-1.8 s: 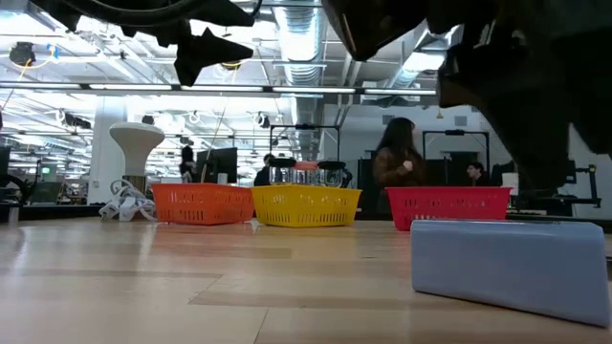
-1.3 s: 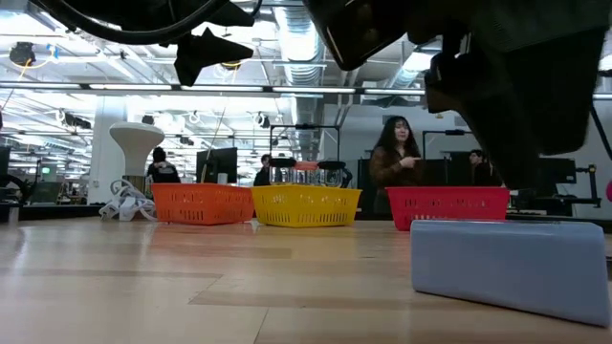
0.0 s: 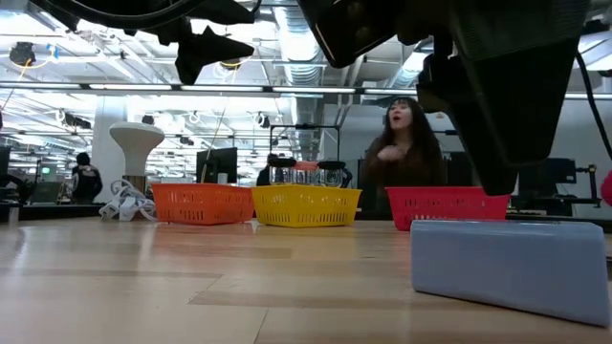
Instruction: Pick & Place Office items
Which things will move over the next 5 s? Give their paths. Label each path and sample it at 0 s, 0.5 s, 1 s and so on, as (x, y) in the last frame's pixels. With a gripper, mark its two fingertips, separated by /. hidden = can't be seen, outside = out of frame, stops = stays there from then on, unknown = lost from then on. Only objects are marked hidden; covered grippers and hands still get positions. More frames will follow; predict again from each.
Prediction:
white power adapter: (510, 269) (510, 269) (510, 269) (519, 267) (526, 266) (504, 251) (459, 205) (410, 145) (367, 97) (342, 101) (335, 104)
robot's left gripper: (254, 50)/(255, 22) (254, 49)/(255, 21) (255, 48)/(255, 20) (255, 48)/(256, 19) (257, 41)/(257, 11) (259, 36)/(260, 7) (258, 68)/(263, 39) (291, 123)/(301, 92) (323, 110)/(333, 78) (323, 112)/(333, 80) (324, 112)/(332, 87)
robot's right gripper: (513, 163)/(495, 192) (518, 170)/(507, 193) (510, 173)/(510, 195) (507, 217)/(504, 217) (522, 315)/(510, 279) (540, 294)/(502, 269) (478, 178)/(454, 165) (398, 101)/(392, 95) (373, 113)/(372, 106) (347, 115)/(348, 110) (333, 117)/(334, 111)

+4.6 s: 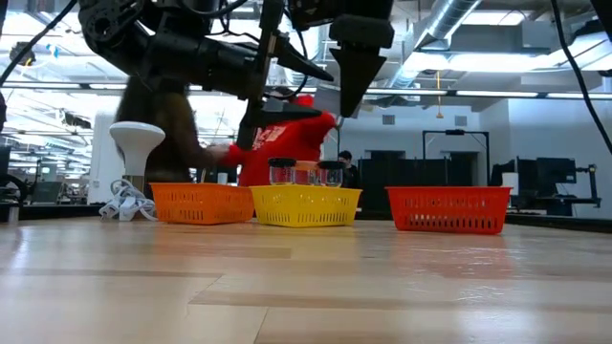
white power adapter: (337, 101) (335, 104) (330, 114) (298, 132) (250, 146) (228, 161) (206, 176) (192, 184) hidden hidden hidden
robot's left gripper: (323, 113)/(333, 82) (325, 110)/(331, 89) (320, 119)/(326, 101) (299, 133)/(306, 120) (231, 138)/(242, 130) (204, 162)/(216, 157) (184, 171)/(202, 167) (197, 162)/(215, 155) (214, 121)/(229, 109) (225, 115)/(239, 103) (227, 114)/(240, 102)
robot's right gripper: (345, 116)/(347, 111) (333, 117)/(334, 111) (335, 119)/(337, 112) (377, 119)/(375, 111) (403, 106)/(394, 97) (411, 60)/(404, 59) outside/(455, 7) outside outside outside outside

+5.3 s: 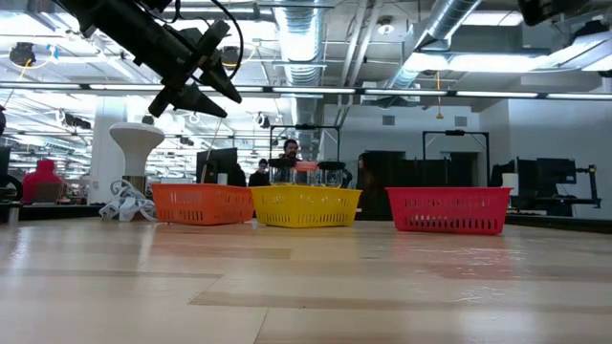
hourglass with yellow sand and black caps: hidden hidden hidden hidden hidden (609, 191) (548, 183) (461, 158) (395, 163) (338, 189) (335, 190)
robot's right gripper: outside outside/(589, 42) outside/(604, 140) outside/(600, 158) outside outside/(568, 163) (551, 146)/(502, 156) (462, 124)/(434, 130) (390, 127)/(372, 132) (325, 166)/(313, 168) (314, 161)/(300, 164)

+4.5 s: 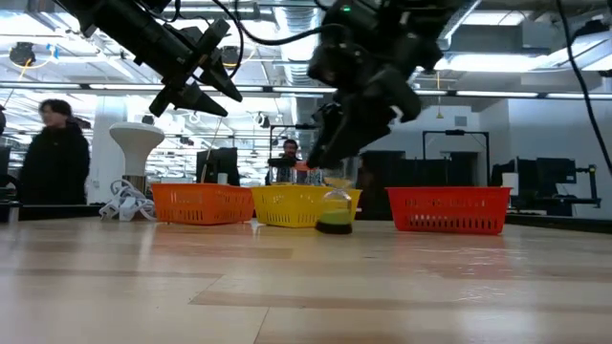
robot's left gripper: (228, 114)/(241, 101) (228, 114)/(240, 102) (228, 114)/(240, 102) (240, 90)/(248, 75) (297, 77)/(303, 61) (340, 113)/(359, 102) (340, 153)/(359, 148) (341, 137)/(359, 131) (339, 145)/(357, 138) (334, 154)/(352, 147) (329, 163)/(346, 158)
robot's right gripper: (325, 166)/(313, 168) (314, 161)/(300, 164) (302, 138)/(291, 144) (397, 54)/(379, 77) (499, 36)/(462, 69) (524, 98)/(488, 117) (504, 98)/(476, 115) stops

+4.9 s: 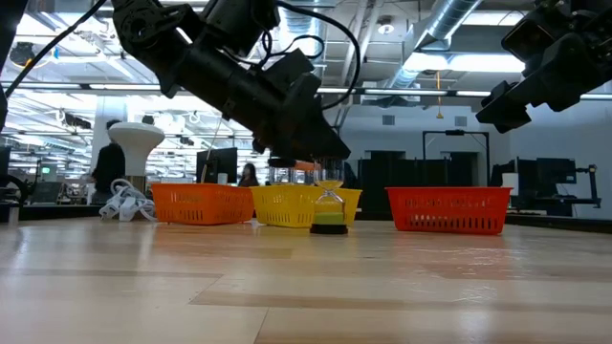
hourglass with yellow sand and black caps: (329, 191) (326, 158) (322, 124) (320, 153) (317, 182) (317, 188) stops
robot's left gripper: (330, 161)/(348, 156) (331, 162)/(344, 158) (321, 104)/(336, 95) (306, 138)/(321, 136) (304, 149)/(323, 147) (274, 53)/(283, 42) (215, 5)/(215, 4) (163, 32)/(163, 32) (148, 36)/(148, 36) (153, 57)/(153, 57) (155, 82)/(155, 82)
robot's right gripper: (505, 98)/(478, 117) (505, 98)/(478, 117) (505, 98)/(478, 117) (506, 99)/(478, 117) (506, 98)/(478, 117) (500, 80)/(475, 100) (499, 51)/(477, 71) (502, 43)/(480, 62) (496, 66)/(475, 83) (494, 75)/(472, 92) (494, 78)/(473, 94)

